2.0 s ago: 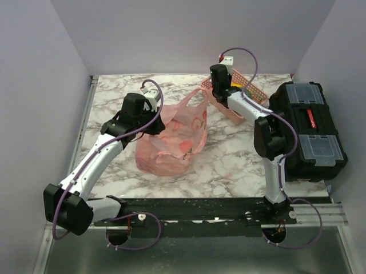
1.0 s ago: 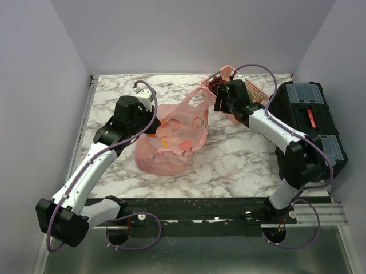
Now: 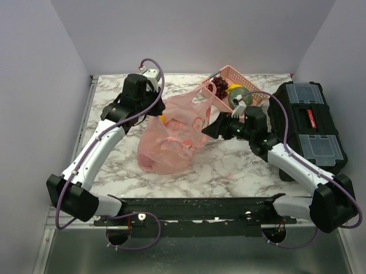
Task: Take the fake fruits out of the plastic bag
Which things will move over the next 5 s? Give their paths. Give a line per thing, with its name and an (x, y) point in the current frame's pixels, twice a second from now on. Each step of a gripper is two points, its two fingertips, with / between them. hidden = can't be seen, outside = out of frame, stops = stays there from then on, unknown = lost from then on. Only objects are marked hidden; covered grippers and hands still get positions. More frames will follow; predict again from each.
pink plastic bag: (174, 132) (178, 138) (175, 140) (176, 141) (176, 141) (175, 139) (176, 140) (176, 144) stops
robot's left gripper: (165, 106)/(165, 106) (176, 121)/(176, 121) (165, 133)/(166, 133) (164, 128)/(164, 128) (163, 127)/(163, 128) (148, 130)/(167, 137) (142, 165)/(159, 163) (154, 161)/(167, 159) (162, 159)/(163, 159) (158, 165)/(159, 165) (159, 162)/(159, 162)
robot's right gripper: (203, 130)/(212, 130) (182, 151)/(190, 147) (159, 177)/(167, 171) (171, 154)/(185, 146) (174, 143)/(189, 137) (164, 162)/(175, 154) (159, 172)/(166, 165) (162, 182)/(166, 175) (163, 177)/(170, 168) (168, 151)/(182, 144) (167, 143)/(181, 139)

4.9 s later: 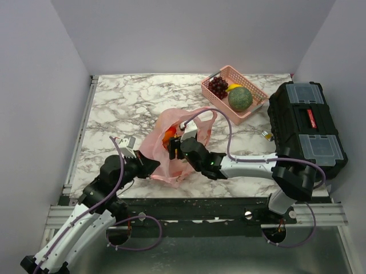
yellow pear: (174, 144) (174, 145) (172, 145) (174, 143) (187, 134) (219, 126) (238, 126) (235, 94) (220, 93) (224, 98) (226, 100)
robot's right gripper: (168, 145)/(182, 141) (168, 140)/(182, 137) (167, 138)/(173, 136) (172, 134)/(177, 132) (184, 125)/(189, 123) (224, 117)/(230, 116) (242, 116)/(248, 117) (238, 84)/(243, 86) (222, 81)/(227, 82) (224, 90)/(230, 91) (224, 92)/(236, 94)

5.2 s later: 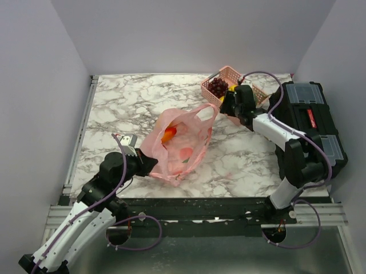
pink plastic bag: (177, 144) (176, 145) (175, 145) (175, 145) (173, 143) (172, 140) (170, 138) (171, 138) (172, 138) (179, 135) (180, 138)
red-orange mango: (169, 135) (169, 135) (169, 135) (169, 135) (169, 134) (168, 133) hidden hidden (181, 132) (173, 130) (169, 132)
red apple: hidden (161, 150) (161, 150) (161, 150) hidden (161, 149) (162, 149) (163, 149) (164, 150) (173, 151) (175, 153)
yellow lemon: (163, 122) (163, 122) (163, 122) (163, 122) (161, 121) (156, 121) (152, 120) (155, 121) (161, 123) hidden (170, 123)
robot's right gripper: (221, 107)/(232, 109) (218, 133)/(227, 134) (192, 156)/(199, 152) (169, 144)/(177, 142) (166, 134)/(176, 135) (163, 129)/(175, 132) (155, 130)/(167, 132) (164, 130)/(173, 130) (178, 128)/(187, 128) (166, 129)/(174, 126) (161, 131)/(168, 128)

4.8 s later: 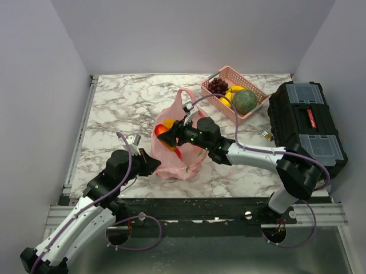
red-orange mango: (165, 137) (174, 124) (213, 115) (238, 118) (240, 104) (232, 86) (229, 89) (226, 92) stops
red apple: (175, 154) (174, 152) (162, 147) (156, 146) stops
robot's left gripper: (160, 161)/(160, 161) (160, 159)/(160, 159) (143, 143)/(143, 143) (136, 137)/(136, 137) (139, 134)/(139, 134) (142, 134)/(142, 134) (138, 132)/(145, 135) (134, 130)/(147, 135) (125, 137)/(142, 138) (139, 156)/(156, 152) (148, 149)/(148, 149)
robot's right gripper: (159, 135)/(166, 131) (168, 121)/(175, 118) (207, 110)/(216, 108) (233, 111)/(244, 114) (238, 96)/(248, 100) (227, 82)/(235, 86) (227, 83)/(238, 87) (227, 87)/(242, 91) (219, 104)/(232, 107) (211, 131)/(220, 129) (203, 139)/(213, 135)

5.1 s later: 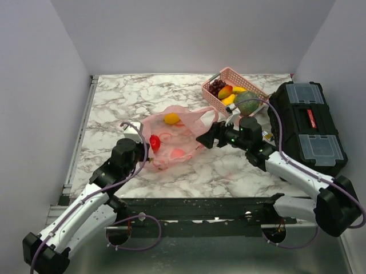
pink plastic bag: (177, 136) (174, 137) (169, 140) stops
red apple: (154, 143) (162, 141) (169, 145) (168, 144) (167, 143) (164, 146) (163, 148) (164, 147) (165, 147) (166, 129) (173, 110)
robot's right gripper: (197, 138)/(209, 134) (204, 131)/(219, 127) (169, 129)/(183, 119) (173, 124)/(192, 114) (176, 116)/(195, 105) (158, 146)/(174, 135) (156, 148)/(172, 139) (157, 147)/(170, 139) (159, 147)/(172, 139) (160, 133)/(174, 124) (162, 113)/(178, 105)

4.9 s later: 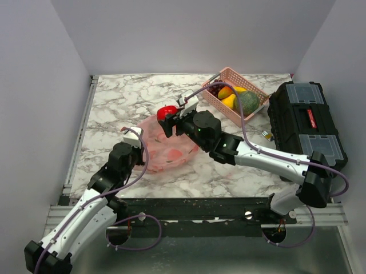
red apple: (167, 114) (196, 92) (229, 93) (240, 89) (238, 85) (239, 85) (241, 87) hidden (242, 87) stops
robot's right gripper: (160, 119)/(176, 110) (189, 93)/(206, 90) (230, 87)/(245, 90) (234, 78)/(247, 83) (231, 83)/(247, 87) (231, 89)/(249, 93) (225, 101)/(243, 106) (189, 103)/(206, 100) (153, 138)/(168, 129) (156, 137)/(168, 132) (163, 127)/(177, 122)

